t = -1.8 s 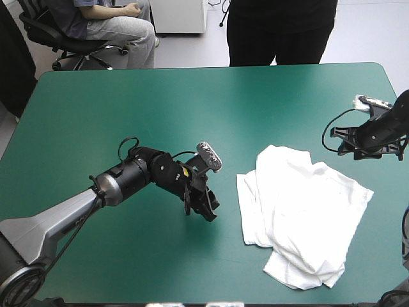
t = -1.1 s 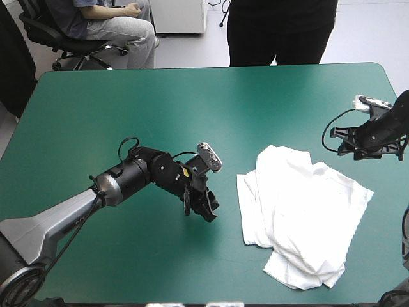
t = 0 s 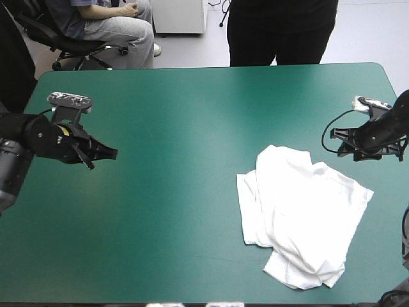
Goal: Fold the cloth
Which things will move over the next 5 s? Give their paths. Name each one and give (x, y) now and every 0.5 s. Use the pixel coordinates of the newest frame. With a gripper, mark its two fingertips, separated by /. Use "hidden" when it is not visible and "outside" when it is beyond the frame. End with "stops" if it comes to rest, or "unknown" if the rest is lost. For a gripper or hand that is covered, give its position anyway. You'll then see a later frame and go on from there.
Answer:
white T-shirt: (303, 216) (303, 216) (303, 216) (299, 215) (258, 209) (215, 211) (191, 217) stops
left gripper: (100, 146)/(98, 156) (82, 149)/(79, 163) (63, 152)/(60, 171) (62, 152)/(58, 172) (63, 152)/(59, 172) (66, 153)/(62, 172) (69, 153)/(64, 173) (73, 153)/(68, 175) (90, 177)/(84, 200) (114, 196)/(108, 219) (127, 202)/(122, 221)
right gripper: (337, 155)/(354, 160) (314, 173)/(334, 174) (290, 191)/(313, 188) (287, 206)/(299, 205) (253, 199)/(257, 200) (210, 203)/(215, 205) (180, 215)/(186, 217) (185, 197)/(195, 205) (216, 180)/(229, 196) (238, 174)/(252, 195) (242, 174)/(256, 195)

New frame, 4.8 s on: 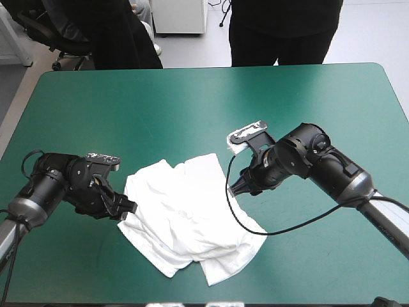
white T-shirt: (190, 218) (190, 218) (190, 218) (190, 217) (190, 217) (190, 217) (194, 205) (202, 158) (205, 103) (208, 113) (242, 134)
left gripper: (127, 197)/(121, 219) (127, 208)/(123, 223) (127, 218)/(124, 227) (128, 226)/(126, 230) (128, 226)/(126, 230) (128, 226)/(126, 230) (126, 200)/(125, 204) (102, 110)/(101, 115) (46, 13)/(45, 19) outside (74, 68)/(73, 74)
right gripper: (242, 173)/(256, 194) (243, 175)/(257, 196) (245, 178)/(258, 199) (246, 186)/(259, 206) (245, 210)/(257, 229) (247, 231)/(255, 245) (258, 213)/(261, 216) (283, 125)/(285, 129) (315, 35)/(318, 40) outside (378, 68)/(381, 73)

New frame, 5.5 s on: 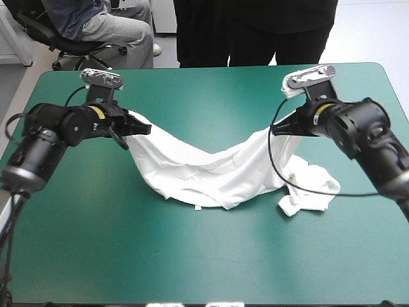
white T-shirt: (232, 171) (238, 169) (238, 168) (238, 168) (238, 168) (238, 168) (238, 168) (238, 168) (238, 168) (236, 167) (228, 158)
left gripper: (127, 113)/(126, 117) (136, 135)/(134, 139) (128, 131)/(126, 138) (120, 117)/(114, 137) (127, 134)/(123, 152) (130, 139)/(127, 151) (133, 144)/(130, 151) (135, 148)/(133, 151) (135, 148)/(133, 151) (131, 142)/(129, 145) (114, 117)/(111, 121)
right gripper: (295, 117)/(298, 120) (283, 106)/(287, 110) (282, 104)/(287, 110) (292, 90)/(302, 112) (302, 97)/(313, 120) (298, 135)/(314, 149) (295, 172)/(314, 178) (290, 203)/(312, 202) (286, 210)/(302, 210) (298, 192)/(302, 194) (315, 132)/(318, 137)

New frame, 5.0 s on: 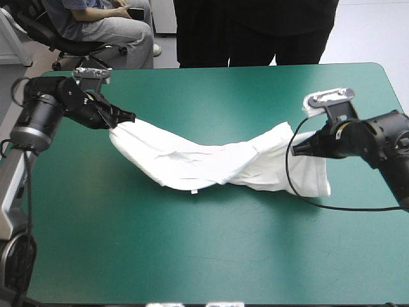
white T-shirt: (229, 161) (205, 102) (199, 124) (198, 169) (214, 186) (214, 181) stops
left gripper: (116, 122)/(114, 125) (66, 35)/(65, 40) outside (59, 127)/(57, 132) (103, 142)/(101, 147) (107, 145)/(105, 149) (106, 144)/(103, 152) (103, 141)/(100, 155) (101, 139)/(98, 157) (106, 146)/(103, 159) (111, 153)/(108, 160)
right gripper: (314, 137)/(316, 141) (348, 45)/(350, 51) (385, 21)/(388, 27) (355, 106)/(358, 112) (314, 132)/(316, 137) (299, 132)/(303, 135) (301, 127)/(306, 135) (306, 120)/(313, 136) (309, 115)/(318, 137) (304, 121)/(313, 143) (298, 127)/(308, 149)

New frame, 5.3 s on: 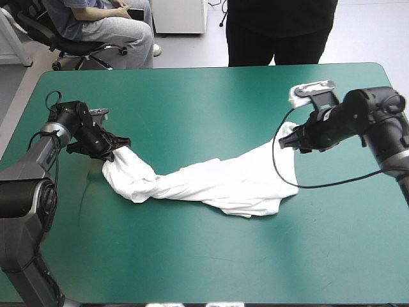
white T-shirt: (215, 180) (215, 180) (215, 180) (215, 179) (216, 152) (216, 140) (216, 156) (218, 185) (219, 197) (218, 185) (218, 184)
left gripper: (114, 156)/(111, 161) (114, 156)/(111, 161) (114, 156)/(111, 161) (114, 156)/(111, 161) (87, 111)/(85, 116) (47, 61)/(46, 67) (12, 33)/(12, 40) (66, 73)/(65, 79) (123, 113)/(121, 117) (130, 112)/(128, 116) (124, 100)/(122, 112)
right gripper: (295, 130)/(305, 152) (266, 183)/(277, 203) (261, 196)/(269, 211) (265, 204)/(270, 210) (290, 139)/(293, 143) (332, 78)/(335, 83) (377, 59)/(380, 65) (337, 90)/(340, 94) (297, 113)/(300, 116) (298, 105)/(302, 109) (301, 94)/(307, 106)

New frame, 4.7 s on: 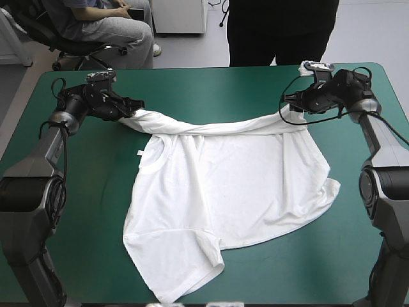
white T-shirt: (218, 184) (218, 184) (218, 184) (218, 184) (217, 184) (214, 185) (165, 178) (136, 168) stops
left gripper: (132, 113)/(130, 117) (117, 89)/(116, 108) (118, 115)/(112, 136) (143, 152)/(140, 170) (144, 167)/(141, 180) (131, 183)/(129, 187) (56, 162)/(54, 165) (42, 129)/(39, 131) (52, 107)/(54, 120) (106, 122)/(100, 143) (162, 157)/(148, 181)
right gripper: (295, 107)/(300, 111) (305, 84)/(312, 103) (320, 82)/(328, 105) (316, 99)/(325, 122) (318, 101)/(326, 124) (321, 102)/(330, 124) (323, 103)/(331, 125) (318, 97)/(325, 120) (317, 100)/(325, 122) (317, 101)/(325, 124) (319, 102)/(328, 125)

